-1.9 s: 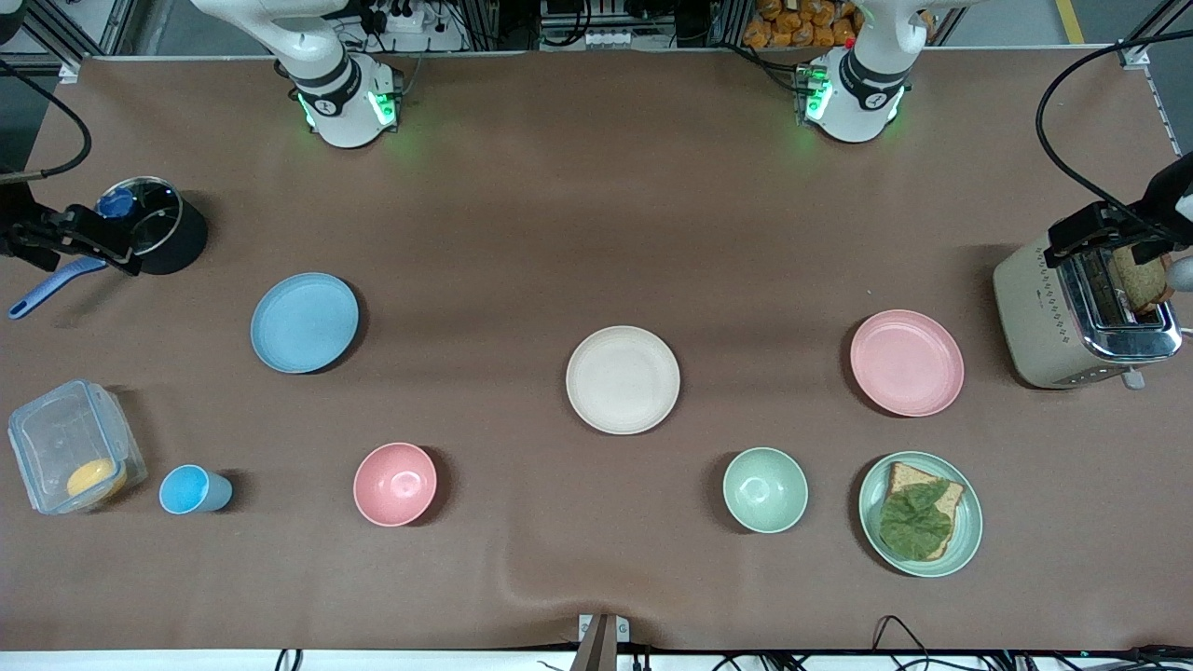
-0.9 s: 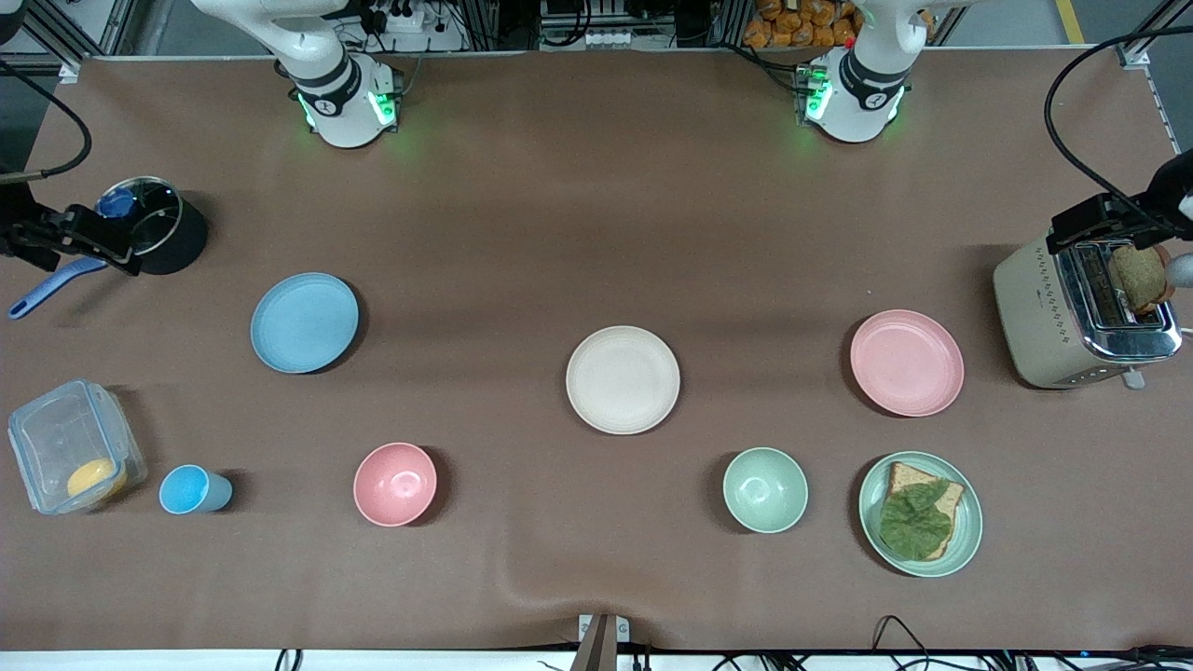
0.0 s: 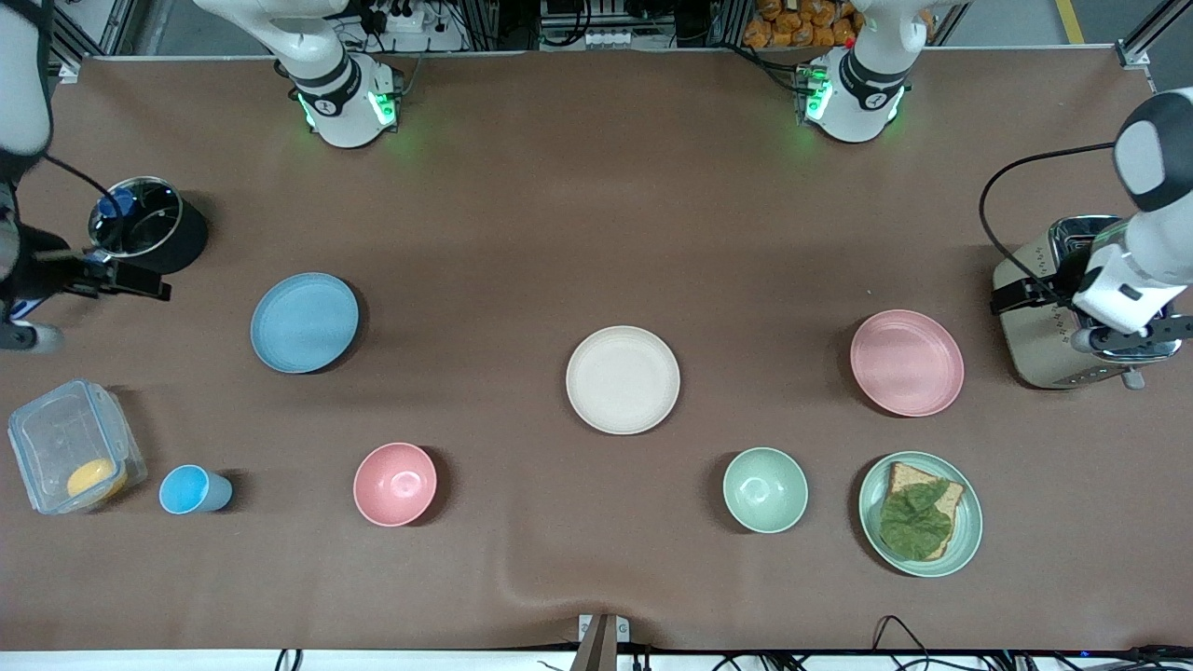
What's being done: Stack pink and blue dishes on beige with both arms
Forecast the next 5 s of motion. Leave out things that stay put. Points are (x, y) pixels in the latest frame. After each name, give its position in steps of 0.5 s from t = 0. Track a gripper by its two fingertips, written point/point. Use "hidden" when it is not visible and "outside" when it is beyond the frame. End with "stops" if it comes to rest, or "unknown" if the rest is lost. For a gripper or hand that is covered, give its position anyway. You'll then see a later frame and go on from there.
pink plate: (906, 362) (906, 362) (906, 362) (907, 362) (909, 362) (898, 379) (811, 380) (707, 370) (639, 372) (623, 376) (624, 382)
blue plate: (304, 322) (304, 322) (304, 322) (312, 318) (321, 313) (314, 316) (314, 323) (319, 329) (326, 333) (343, 337) (382, 340)
robot's left gripper: (996, 310)/(1056, 301) (951, 329)/(1003, 321) (934, 349)/(980, 340) (936, 356)/(980, 346) (944, 355)/(967, 349) (949, 367)/(953, 366) (890, 380)/(892, 379) (751, 353)/(753, 352) (689, 365)/(692, 364) (676, 369)/(678, 368) (675, 371)/(678, 371)
robot's right gripper: (100, 290)/(165, 293) (169, 324)/(217, 321) (207, 317)/(245, 308) (235, 323)/(270, 312) (268, 320)/(280, 316) (267, 324)/(268, 323) (258, 328)/(259, 328) (266, 333)/(267, 332) (271, 335)/(272, 334) (281, 336)/(283, 336) (314, 337)/(316, 337)

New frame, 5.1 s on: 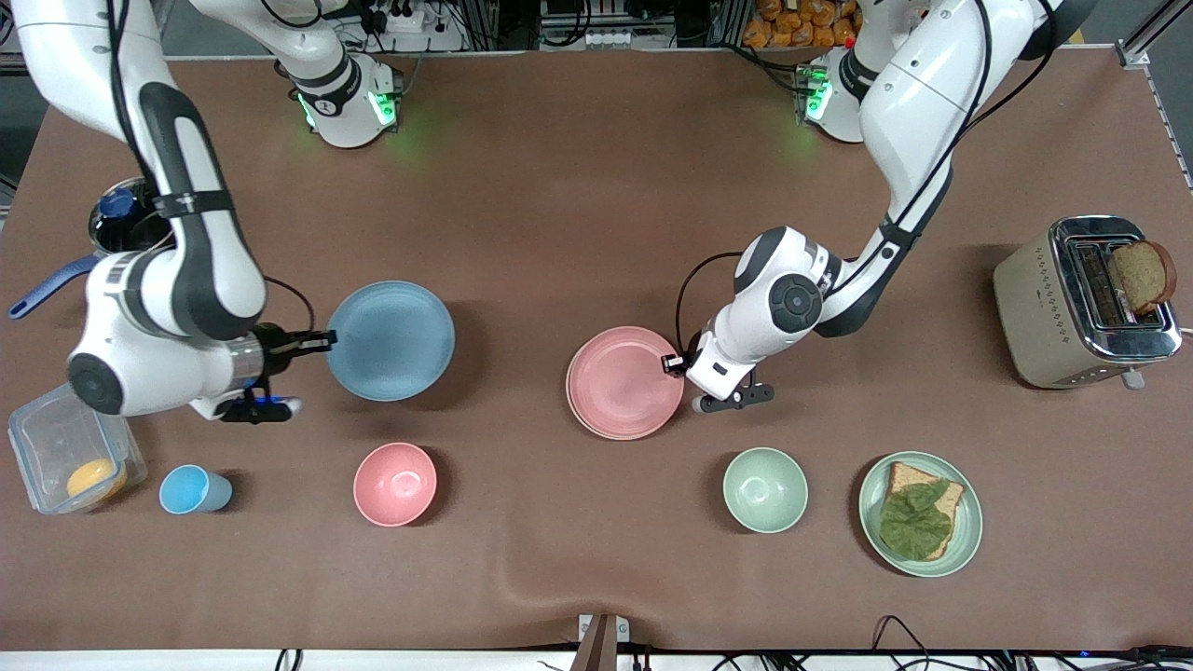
blue plate: (391, 341) (444, 341) (525, 351) (592, 357) (620, 365) (624, 380) stops
robot's left gripper: (674, 372)/(679, 372) (684, 390)/(722, 381) (917, 346)/(984, 332) (984, 291)/(1059, 276) (1040, 263)/(1120, 247) (1032, 262)/(1112, 248) (1033, 260)/(1113, 246) (1027, 259)/(1107, 246) (1021, 259)/(1101, 247) stops
robot's right gripper: (331, 335)/(333, 335) (388, 331)/(390, 331) (471, 339)/(472, 339) (546, 343)/(547, 344) (571, 348)/(573, 348) (570, 359)/(581, 360) (511, 372)/(552, 380) (365, 374)/(412, 382) (225, 374)/(279, 378) (126, 311)/(191, 316) (51, 259)/(122, 267)

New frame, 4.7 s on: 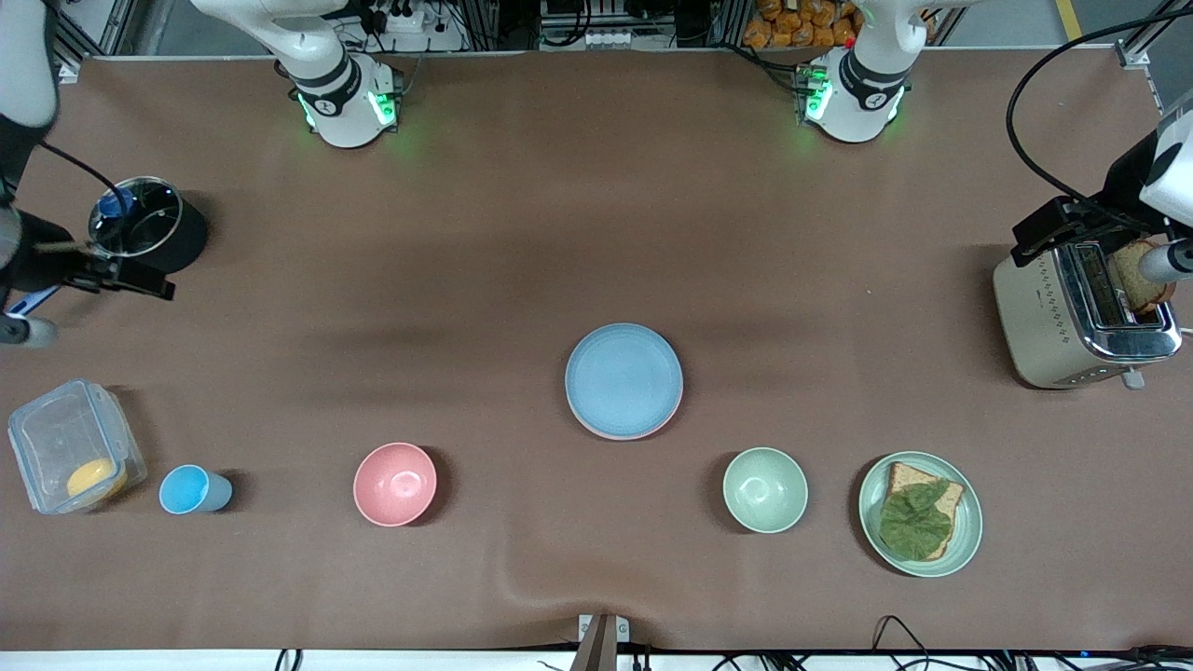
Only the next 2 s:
robot's left gripper: (1018, 261)/(1098, 248) (1008, 262)/(1085, 250) (996, 270)/(1073, 259) (1006, 268)/(1084, 256) (1003, 261)/(1081, 250)
robot's right gripper: (99, 284)/(166, 291) (50, 255)/(122, 263) (57, 264)/(130, 271) stops

